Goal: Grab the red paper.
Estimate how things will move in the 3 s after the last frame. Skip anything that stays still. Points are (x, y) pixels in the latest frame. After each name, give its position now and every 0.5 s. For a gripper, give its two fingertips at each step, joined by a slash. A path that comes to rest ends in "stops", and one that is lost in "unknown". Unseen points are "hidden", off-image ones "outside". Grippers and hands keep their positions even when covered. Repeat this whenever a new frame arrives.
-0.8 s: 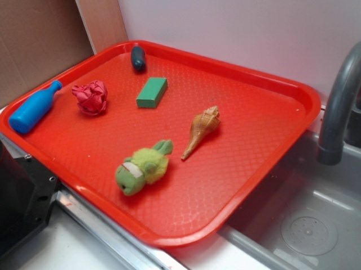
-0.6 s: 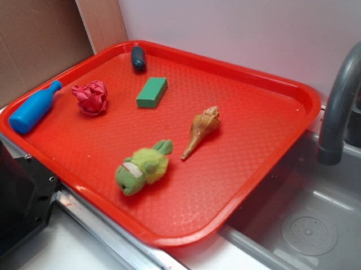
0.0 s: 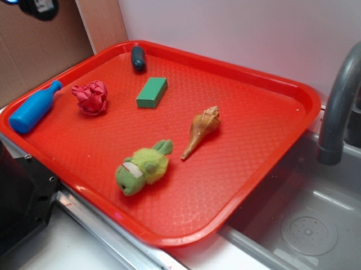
crumpled red paper: (91, 98) (91, 98) (91, 98) (90, 95) (85, 82) (80, 68) (74, 55)
robot's right gripper: outside/(51, 1) (70, 32)/(91, 48) (75, 44)/(91, 63) (88, 65)/(102, 83) (105, 93)/(115, 109) (94, 85)/(103, 98) (96, 41)/(105, 49)

